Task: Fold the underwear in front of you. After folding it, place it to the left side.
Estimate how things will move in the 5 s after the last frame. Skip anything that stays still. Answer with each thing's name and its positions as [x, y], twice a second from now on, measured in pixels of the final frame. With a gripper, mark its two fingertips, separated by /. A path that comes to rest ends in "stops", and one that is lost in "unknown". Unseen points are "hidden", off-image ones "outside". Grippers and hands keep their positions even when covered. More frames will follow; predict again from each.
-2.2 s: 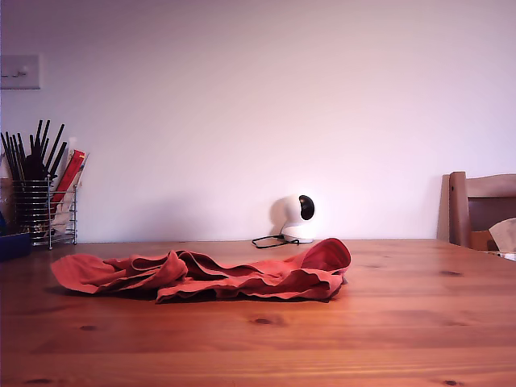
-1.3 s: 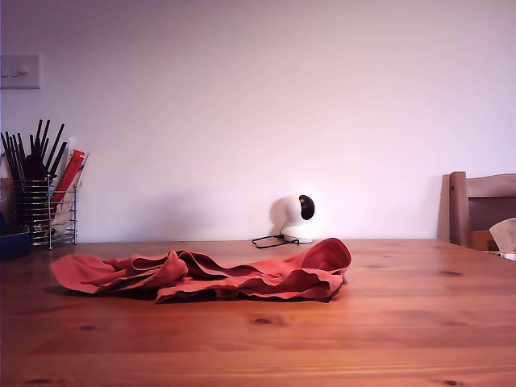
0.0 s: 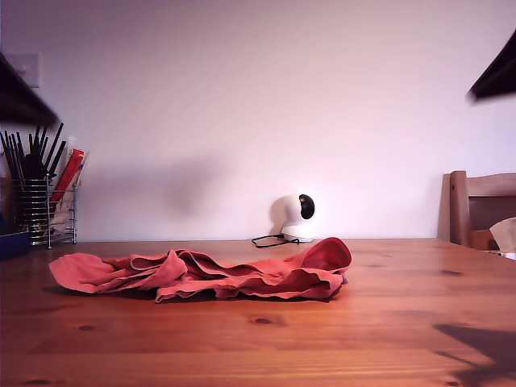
robot's left gripper: [55, 120]/[55, 120] [109, 186]/[112, 184] [133, 196]/[150, 192] [138, 242]/[155, 243] [142, 235]/[158, 236] [147, 235]/[166, 233] [152, 257]/[173, 260] [145, 265]/[163, 278] [170, 253]/[189, 256] [178, 240]/[196, 245] [181, 264]/[196, 277]
robot's right gripper: [474, 92]/[475, 93] [379, 139]/[394, 148] [330, 186]/[352, 190] [330, 219]/[351, 216] [340, 275]/[362, 270] [337, 271]/[350, 267] [334, 269]/[348, 264] [334, 268]/[347, 264] [332, 266]/[346, 262] stops

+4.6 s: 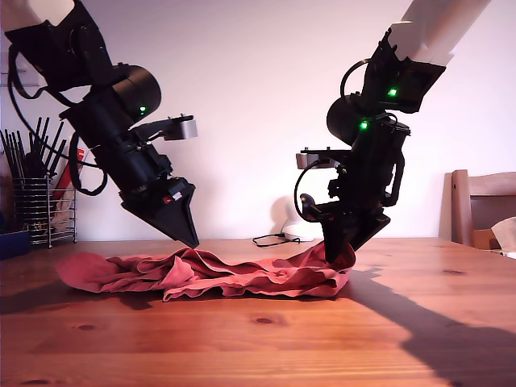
red underwear: [210, 274] [210, 272] [210, 269] [210, 267] [177, 249] [176, 237] [182, 232] [183, 229] [180, 225] [181, 224] [184, 220]
robot's left gripper: [180, 239]/[197, 245] [180, 260]/[194, 274] [189, 267]/[193, 273] [182, 246]/[182, 247] [152, 207]/[153, 209] [162, 176]/[163, 177] [169, 182]/[169, 183] [164, 160]/[164, 160] [151, 165]/[151, 165] [163, 157]/[163, 157] [171, 149]/[172, 149]
robot's right gripper: [331, 264]/[344, 260] [330, 264]/[343, 260] [328, 264]/[341, 260] [279, 222]/[291, 219] [284, 221]/[295, 220] [235, 221]/[245, 220] [209, 219]/[226, 217] [189, 183]/[207, 186] [208, 165]/[226, 168] [184, 117]/[204, 123] [171, 112]/[191, 119]

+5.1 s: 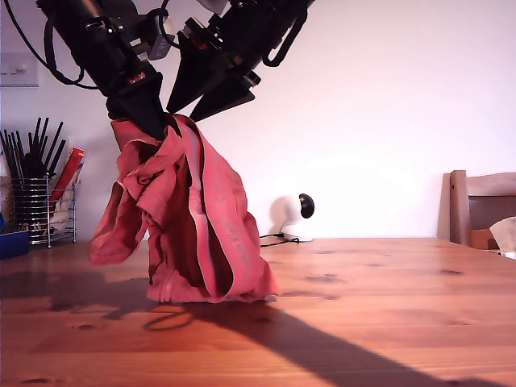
red underwear: [185, 219] [186, 218] [189, 217] [192, 212] [184, 212] [172, 211] [175, 211] [175, 209] [176, 218] [181, 226] [180, 228]
robot's left gripper: [173, 148]/[174, 147] [175, 146]/[176, 145] [178, 143]/[179, 142] [181, 134]/[182, 133] [167, 143]/[168, 142] [167, 145]/[168, 144] [170, 144]/[171, 144] [169, 140]/[170, 139] [177, 135]/[179, 130] [182, 133]/[185, 127] [156, 146]/[157, 146]
robot's right gripper: [169, 112]/[189, 119] [172, 114]/[191, 121] [169, 116]/[189, 124] [175, 124]/[195, 127] [184, 128]/[200, 129] [189, 128]/[196, 128] [187, 127]/[196, 128] [193, 128]/[194, 128] [202, 132]/[203, 132] stops

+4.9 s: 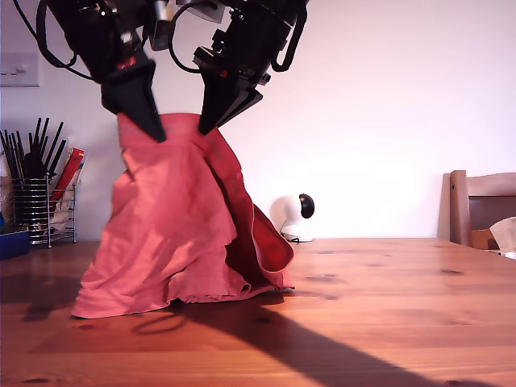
red underwear: [181, 227] [178, 231] [171, 224] [164, 218] [159, 213] [172, 202] [176, 165] [163, 148] [146, 164] [139, 184] [167, 182]
robot's left gripper: [164, 141]/[164, 140] [154, 153]/[154, 153] [154, 151]/[154, 151] [157, 128]/[158, 128] [158, 95]/[158, 95] [171, 77]/[171, 77] outside outside [140, 13]/[141, 13] [138, 51]/[138, 50] [159, 74]/[159, 74]
robot's right gripper: [203, 132]/[203, 132] [202, 134]/[203, 134] [187, 132]/[202, 133] [162, 112]/[181, 115] [167, 81]/[188, 87] [150, 56]/[172, 65] [142, 110]/[165, 118] [180, 127]/[197, 133] [254, 61]/[254, 62] [281, 57]/[282, 58] [359, 20]/[360, 20]

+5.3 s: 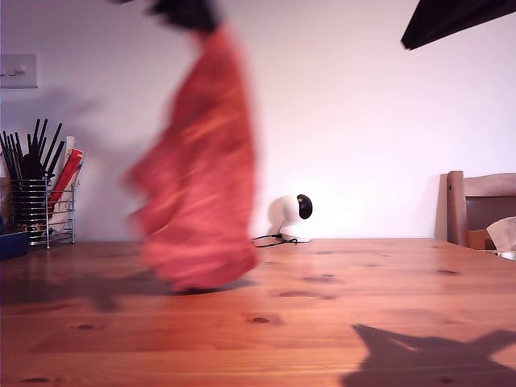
red underwear: [203, 179] [209, 212] [215, 245] [221, 277] [254, 270] [275, 258] [299, 243] [302, 241] [298, 244] stops
robot's left gripper: [252, 29]/[253, 29] [245, 49]/[246, 49] [217, 262]/[218, 261] [246, 201]/[247, 201] [268, 179]/[269, 178] [280, 147]/[281, 146] [287, 130]/[288, 129] [291, 126]/[292, 125] [286, 133]/[286, 131] stops
robot's right gripper: [407, 40]/[408, 40] [414, 44]/[415, 44] [380, 51]/[382, 52] [298, 141]/[307, 145] [297, 134]/[309, 138] [307, 182]/[322, 186] [314, 183]/[328, 187] [303, 279]/[326, 284] [317, 311]/[346, 314] [309, 269]/[341, 274] [343, 287]/[377, 290]

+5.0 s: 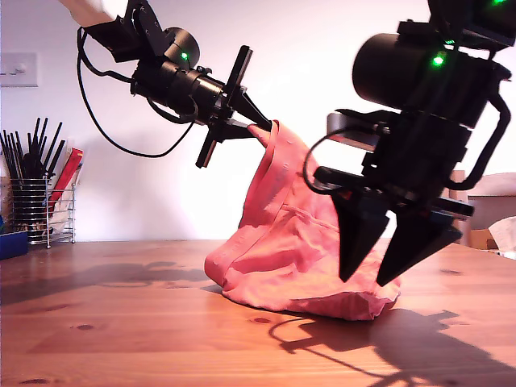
red underwear: [297, 244] [297, 244] [292, 255] [290, 266] [303, 261] [306, 258] [302, 269] [297, 280] [296, 285] [298, 285] [301, 285]
robot's left gripper: [285, 134]/[285, 133] [285, 134]/[285, 133] [248, 168]/[249, 167] [217, 202]/[218, 202] [171, 225]/[172, 225] [175, 234]/[175, 234] [147, 295]/[148, 296] [155, 294]/[156, 295] [156, 294]/[157, 294] [162, 293]/[163, 294] [167, 293]/[167, 293]
robot's right gripper: [343, 287]/[377, 290] [346, 315]/[367, 316] [379, 318]/[381, 318] [430, 270]/[432, 270] [464, 254]/[466, 253] [446, 251]/[448, 251] [448, 264]/[449, 264] [438, 253]/[454, 248] [465, 257]/[485, 254] [357, 263]/[376, 263] [317, 268]/[340, 266]

